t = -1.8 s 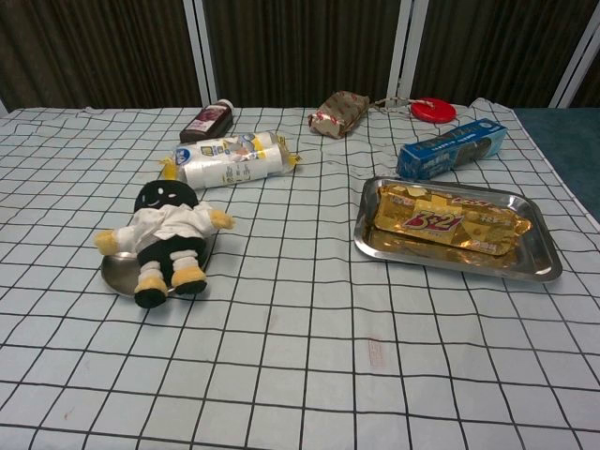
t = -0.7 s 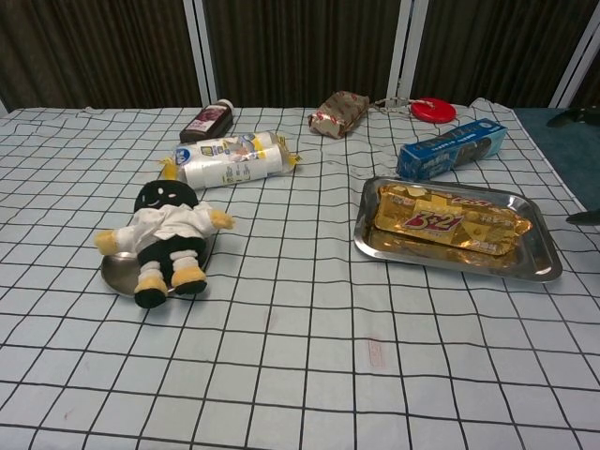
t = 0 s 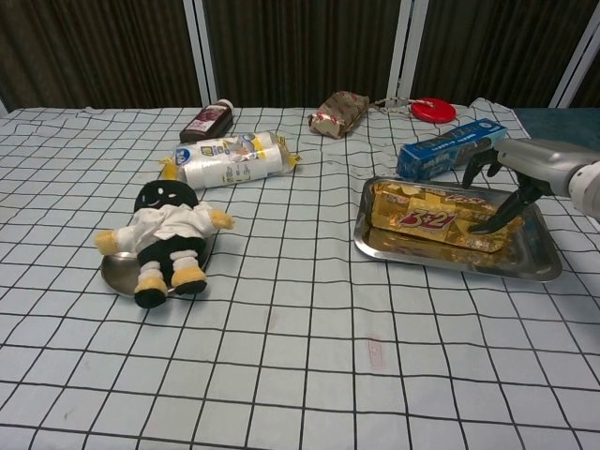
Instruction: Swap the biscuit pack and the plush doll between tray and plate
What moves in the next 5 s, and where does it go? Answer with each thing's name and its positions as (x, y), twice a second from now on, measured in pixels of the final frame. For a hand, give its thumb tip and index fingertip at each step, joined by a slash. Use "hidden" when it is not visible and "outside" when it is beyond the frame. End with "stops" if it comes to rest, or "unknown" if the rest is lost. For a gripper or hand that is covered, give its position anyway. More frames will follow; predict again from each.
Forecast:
gold biscuit pack: (444, 217) (444, 215) (436, 201) (351, 173) (311, 187) (297, 202) (293, 208) stops
left robot hand: outside outside outside outside outside outside outside outside (46, 230)/(91, 152) (108, 249)/(147, 175) (140, 261)/(177, 191)
right robot hand: (470, 230)/(465, 186) (448, 225)/(452, 189) (440, 212)/(447, 177) (359, 186)/(366, 148) (318, 197)/(326, 164) (316, 198)/(309, 133) (324, 194)/(304, 101) outside outside outside outside

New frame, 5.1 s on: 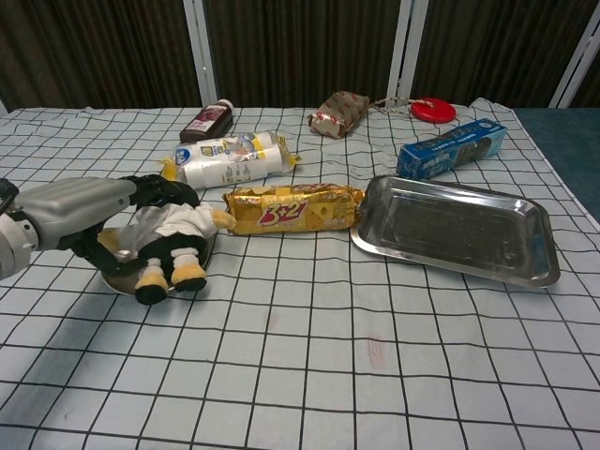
black and white plush doll: (169, 237) (177, 235) (183, 229) (177, 198) (230, 200) (314, 269) (304, 293) (297, 311) stops
left robot hand: (143, 262)/(180, 193) (154, 265)/(201, 202) (160, 252)/(184, 195) (155, 217)/(169, 164) (201, 223)/(220, 160) (293, 287)/(300, 219) (285, 313)/(290, 240) (262, 333)/(278, 245) (210, 227)/(242, 147) (273, 224)/(302, 158) (289, 230)/(313, 170)

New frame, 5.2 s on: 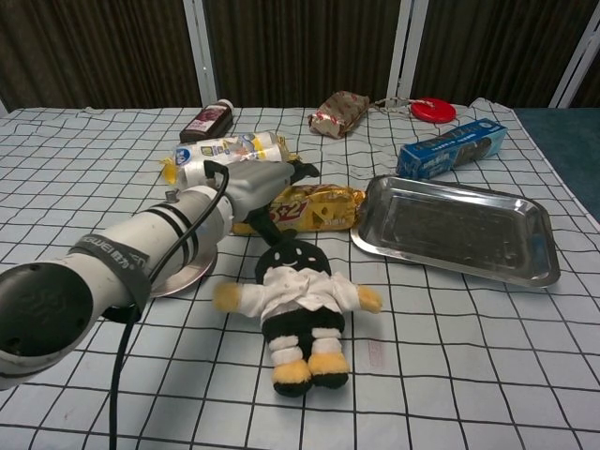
gold biscuit pack: (293, 208) (296, 204) (293, 206) (271, 184) (212, 184) (147, 220) (137, 239) (139, 245) stops
left robot hand: (295, 233)/(318, 174) (300, 235)/(317, 175) (298, 219)/(310, 177) (276, 196)/(288, 153) (217, 195)/(233, 148) (156, 229)/(174, 184) (139, 240)/(161, 182) (87, 218)/(114, 146) outside outside outside

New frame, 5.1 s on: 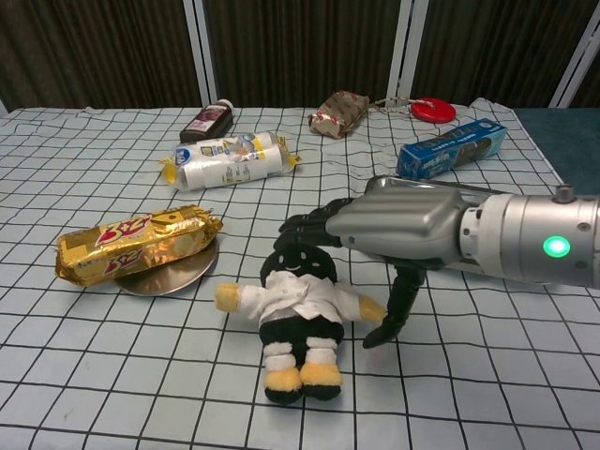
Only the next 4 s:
black and white plush doll: (300, 316) (302, 312) (365, 232) (438, 157) (480, 186) (471, 217) stops
right robot hand: (365, 344)/(276, 246) (346, 329)/(278, 257) (397, 248)/(357, 178) (460, 178)/(445, 105) (505, 201)/(486, 132) (517, 223)/(482, 129) outside outside outside

